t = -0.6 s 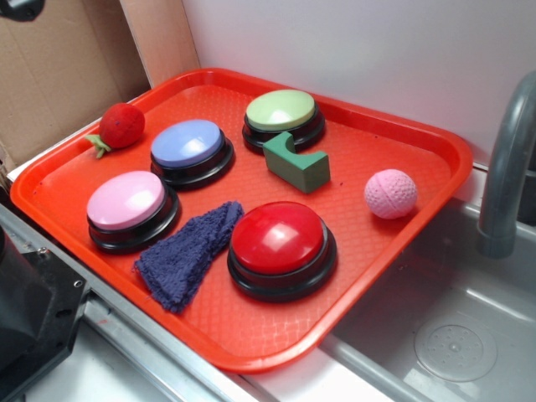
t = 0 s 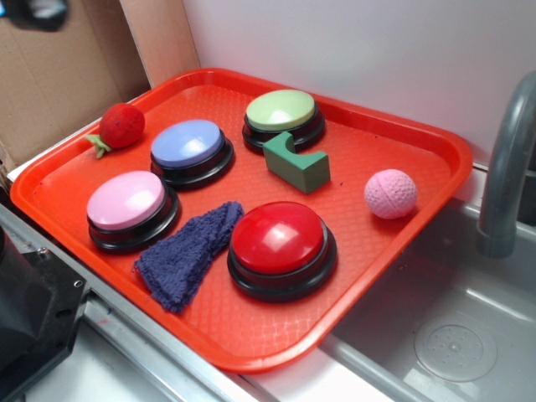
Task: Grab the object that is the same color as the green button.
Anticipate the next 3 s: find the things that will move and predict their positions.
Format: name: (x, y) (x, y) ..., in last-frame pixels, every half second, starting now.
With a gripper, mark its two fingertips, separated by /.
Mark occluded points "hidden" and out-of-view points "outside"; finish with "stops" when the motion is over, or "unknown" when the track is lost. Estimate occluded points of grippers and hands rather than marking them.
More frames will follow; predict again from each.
green arch block: (296, 164) (296, 164) (296, 164) (296, 164) (296, 165) (287, 158) (239, 117)
robot's right gripper: (5, 24)/(54, 31) (99, 73)/(174, 59) (189, 113)/(260, 82) (248, 160)/(309, 134) (267, 181)/(323, 158) (275, 183)/(307, 172) (248, 137)/(277, 137)

